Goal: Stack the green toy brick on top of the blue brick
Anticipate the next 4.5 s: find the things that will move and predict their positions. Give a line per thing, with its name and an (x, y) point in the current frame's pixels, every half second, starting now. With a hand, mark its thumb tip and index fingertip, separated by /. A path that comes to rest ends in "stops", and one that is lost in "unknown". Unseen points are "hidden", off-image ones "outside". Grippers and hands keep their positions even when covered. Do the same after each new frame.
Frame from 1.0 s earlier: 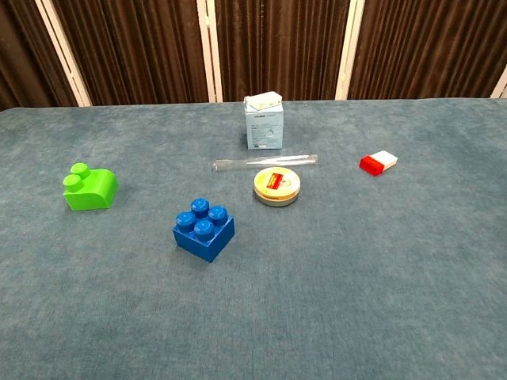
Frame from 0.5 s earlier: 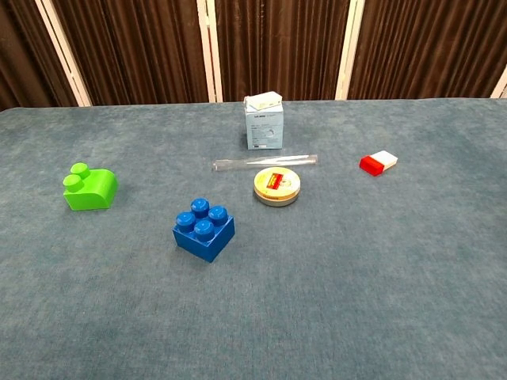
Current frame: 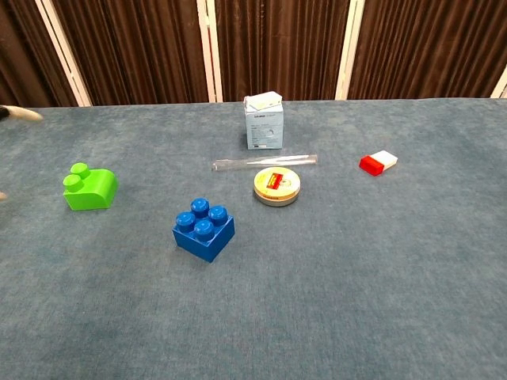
green toy brick: (90, 188) (90, 188) (98, 182) (163, 183) (183, 192) (193, 198) (196, 204) (195, 209) stops
five-fingered robot hand: (6, 196)/(42, 118) (66, 210)/(100, 153) (87, 205)/(106, 161) (142, 209)/(184, 161) (158, 213)/(206, 172) (168, 217)/(216, 178) (171, 224)/(217, 186) (170, 229)/(216, 190) (168, 228)/(231, 184) (132, 199)/(205, 142)

